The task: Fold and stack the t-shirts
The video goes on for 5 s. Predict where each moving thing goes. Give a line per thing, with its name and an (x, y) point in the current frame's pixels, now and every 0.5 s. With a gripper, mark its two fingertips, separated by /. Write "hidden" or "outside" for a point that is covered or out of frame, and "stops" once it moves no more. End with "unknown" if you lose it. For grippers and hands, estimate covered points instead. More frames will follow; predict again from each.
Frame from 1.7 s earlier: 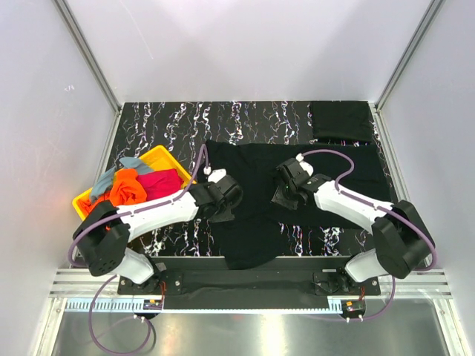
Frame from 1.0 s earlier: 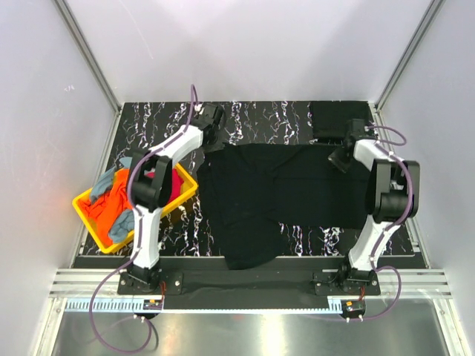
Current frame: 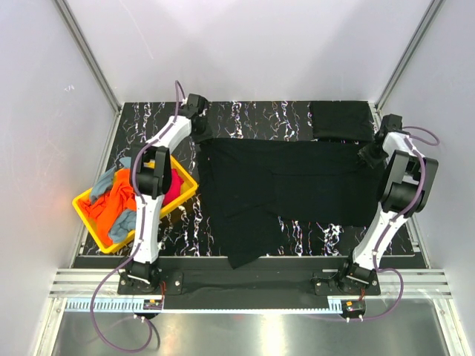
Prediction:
robot's left gripper: (205, 142)/(210, 140) (214, 146)/(223, 147) (244, 230)/(251, 239) (251, 259)/(258, 271) (248, 257)/(253, 264) (247, 256)/(247, 256) (249, 247)/(250, 248) (249, 252)/(256, 260) (250, 255)/(252, 257) (250, 254)/(250, 254) (248, 243)/(248, 243)
robot's right gripper: (359, 163)/(361, 165) (369, 169)/(371, 171) (373, 154)/(378, 161) (365, 165)/(372, 176) (366, 163)/(373, 173) (372, 186)/(377, 199) (385, 219)/(388, 232) (385, 214)/(389, 227) (386, 212)/(389, 225) (387, 213)/(391, 225) (395, 218)/(398, 230)

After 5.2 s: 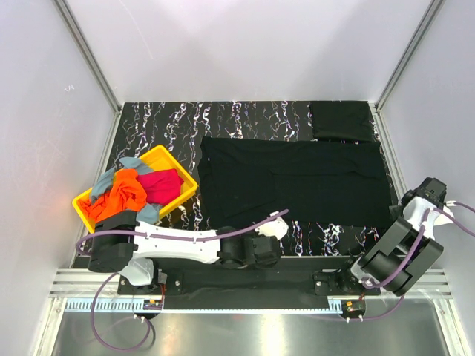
long black t-shirt: (286, 188) (288, 187) (291, 184) (293, 181) (294, 180) (294, 180) (295, 180) (294, 176) (293, 173) stops
robot's left gripper: (250, 241)/(250, 241) (247, 232)/(247, 232) (239, 216)/(239, 216) (231, 183)/(231, 183) (237, 184)/(237, 184) (238, 185)/(238, 185) (237, 184)/(237, 184) (231, 168)/(231, 168) (226, 163)/(226, 163) (225, 161)/(225, 161) (226, 154)/(226, 154)
robot's right gripper: (393, 219)/(396, 232) (390, 224)/(393, 235) (395, 223)/(395, 223) (397, 213)/(397, 213) (385, 218)/(387, 227) (385, 222)/(388, 234) (390, 227)/(390, 227) (391, 206)/(391, 206) (386, 182)/(386, 182) (384, 177)/(384, 177) (384, 176)/(384, 176)

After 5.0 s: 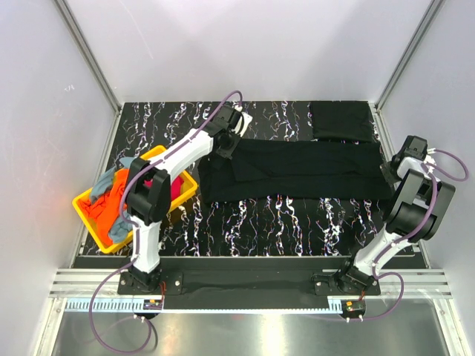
robot's left gripper: (226, 154)/(226, 154) (227, 152)/(227, 152) (233, 145)/(233, 145) (246, 148)/(246, 148) (238, 137)/(244, 141) (206, 155)/(214, 156) (210, 170)/(217, 170) (217, 182)/(221, 182) (213, 182)/(217, 182) (211, 181)/(216, 182) (215, 156)/(221, 156)
robot's right gripper: (384, 176)/(384, 176) (382, 174)/(382, 174) (380, 162)/(383, 169) (374, 149)/(378, 157) (304, 147)/(312, 151) (248, 168)/(256, 165) (245, 172)/(253, 169) (251, 168)/(251, 168) (269, 155)/(269, 155) (277, 156)/(279, 156) (293, 167)/(295, 167)

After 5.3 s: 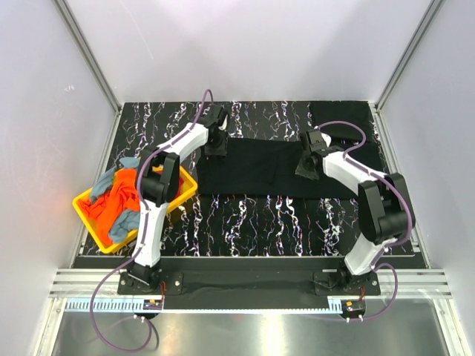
long black t-shirt: (293, 168) (291, 165) (288, 162) (288, 162) (289, 160) (291, 158) (293, 155) (289, 163) (280, 175) (276, 179) (276, 178)
robot's left gripper: (216, 157)/(222, 158) (214, 134)/(220, 132) (215, 125)/(224, 123) (219, 171)/(228, 170) (222, 154)/(230, 153) (236, 138)/(242, 138) (304, 163)/(304, 163) (292, 179)/(292, 179) (253, 195)/(253, 195) (228, 158)/(230, 158) (228, 151)/(230, 150)
robot's right gripper: (300, 175)/(303, 176) (318, 150)/(322, 152) (321, 146)/(325, 148) (308, 174)/(309, 174) (309, 162)/(310, 163) (329, 136)/(331, 137) (351, 141)/(353, 143) (344, 143)/(347, 145) (315, 154)/(318, 155) (308, 167)/(311, 169) (306, 166)/(309, 168)

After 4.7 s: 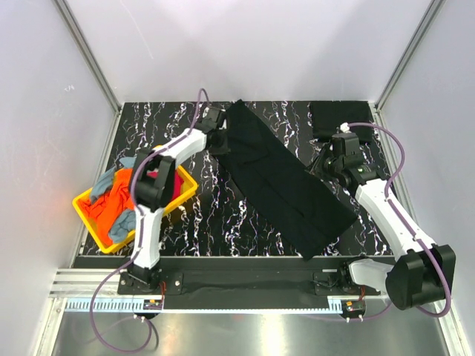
long black t-shirt: (277, 179) (275, 176) (274, 175) (274, 175) (274, 175) (274, 175) (265, 179) (252, 183) stops
robot's left gripper: (224, 153)/(226, 153) (228, 143)/(230, 143) (252, 153)/(259, 155) (266, 224)/(274, 223) (276, 235)/(288, 234) (281, 235)/(290, 234) (257, 239)/(257, 239) (214, 223)/(225, 223) (213, 142)/(225, 140) (219, 135)/(228, 133) (227, 135)/(236, 133)
robot's right gripper: (307, 169)/(310, 171) (307, 166)/(310, 168) (322, 153)/(326, 156) (336, 142)/(340, 145) (337, 143)/(341, 147) (335, 146)/(340, 150) (325, 150)/(331, 155) (290, 173)/(299, 178) (276, 153)/(283, 157) (273, 142)/(278, 145) (275, 144)/(275, 144)

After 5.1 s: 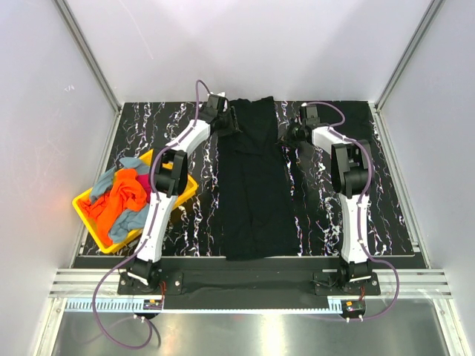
robot's left gripper: (232, 133)/(240, 131) (229, 133)/(239, 129) (225, 212)/(238, 215) (216, 241)/(230, 244) (222, 244)/(223, 244) (214, 240)/(223, 241) (212, 242)/(226, 244) (217, 240)/(229, 242) (221, 243)/(221, 243) (211, 243)/(222, 244) (213, 249)/(223, 249)
robot's right gripper: (278, 144)/(278, 144) (295, 143)/(300, 147) (289, 209)/(297, 213) (288, 243)/(295, 245) (299, 249)/(299, 249) (296, 243)/(298, 243) (284, 237)/(288, 238) (289, 244)/(295, 245) (290, 246)/(301, 248) (287, 252)/(296, 255) (288, 253)/(293, 255)

